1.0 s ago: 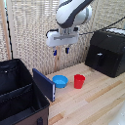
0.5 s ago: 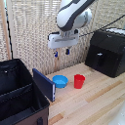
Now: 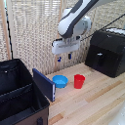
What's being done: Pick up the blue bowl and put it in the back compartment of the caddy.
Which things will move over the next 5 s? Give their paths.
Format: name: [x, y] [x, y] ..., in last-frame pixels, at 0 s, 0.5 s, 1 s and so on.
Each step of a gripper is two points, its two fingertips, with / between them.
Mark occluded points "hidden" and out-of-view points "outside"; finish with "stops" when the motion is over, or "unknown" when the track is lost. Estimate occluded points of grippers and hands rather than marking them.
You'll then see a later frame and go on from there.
blue bowl: [60, 81] [60, 81] [60, 81] [60, 81] [60, 81] [60, 77] [59, 66] [57, 52] [47, 40] [33, 42] [21, 54]
gripper: [70, 58]/[61, 60] [69, 67]/[60, 69] [69, 75]/[60, 77] [69, 79]/[61, 81] [68, 81]/[65, 82] [67, 78]/[67, 78] [67, 67]/[67, 67] [65, 52]/[65, 52] [57, 40]/[56, 40] [42, 41]/[41, 41] [27, 49]/[26, 49]

